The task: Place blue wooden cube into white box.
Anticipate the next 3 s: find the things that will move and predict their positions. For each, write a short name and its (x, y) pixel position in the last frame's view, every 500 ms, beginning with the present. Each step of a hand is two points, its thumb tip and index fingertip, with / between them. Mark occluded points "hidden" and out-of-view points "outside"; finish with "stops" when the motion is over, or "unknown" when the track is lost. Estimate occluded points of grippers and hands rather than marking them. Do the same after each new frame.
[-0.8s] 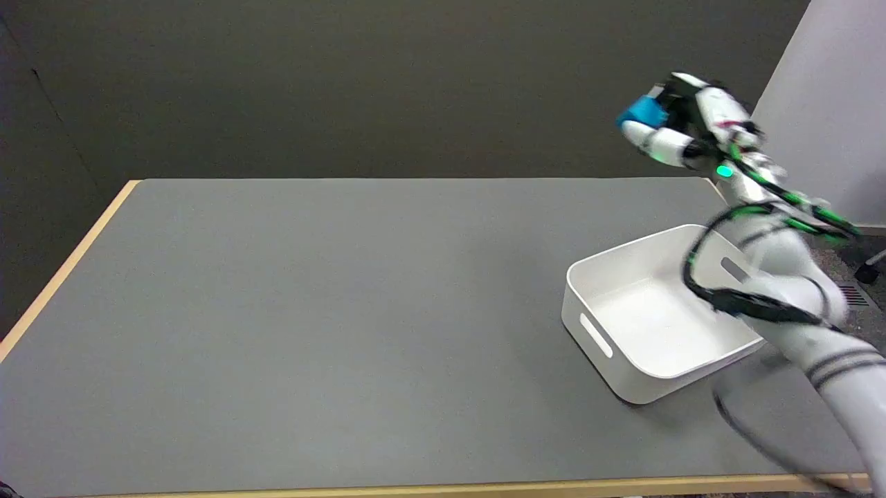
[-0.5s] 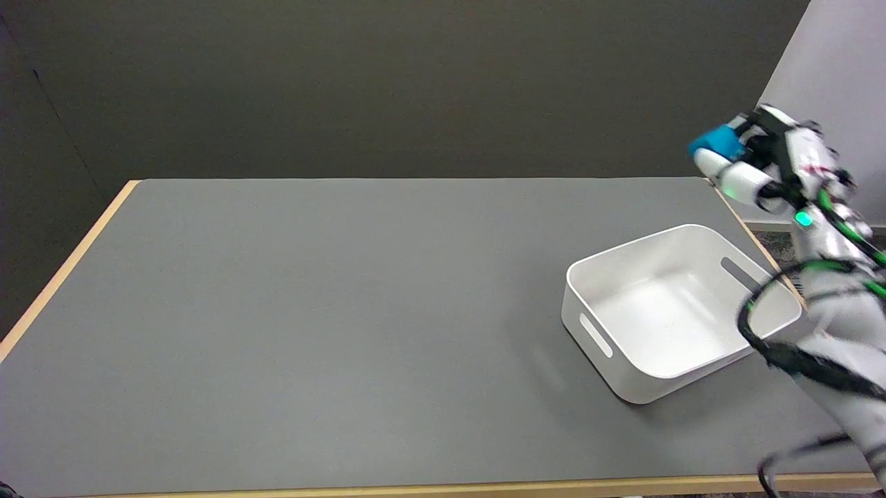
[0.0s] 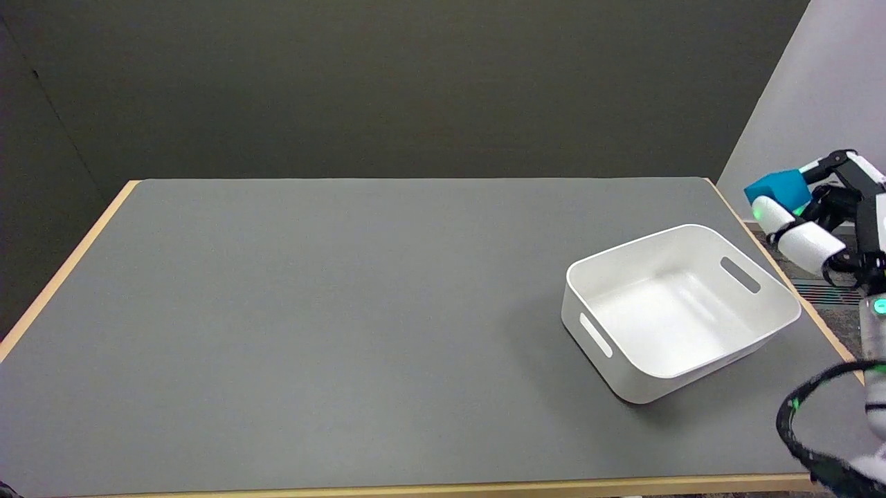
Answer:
blue wooden cube: (777, 192) (726, 227) (676, 261) (648, 285) (635, 297) stops
white robot hand: (760, 205)/(800, 174) (712, 238)/(746, 209) (663, 271)/(692, 243) (672, 265)/(718, 225) (713, 219)/(781, 165) (790, 159)/(854, 100) (844, 152)/(885, 94)

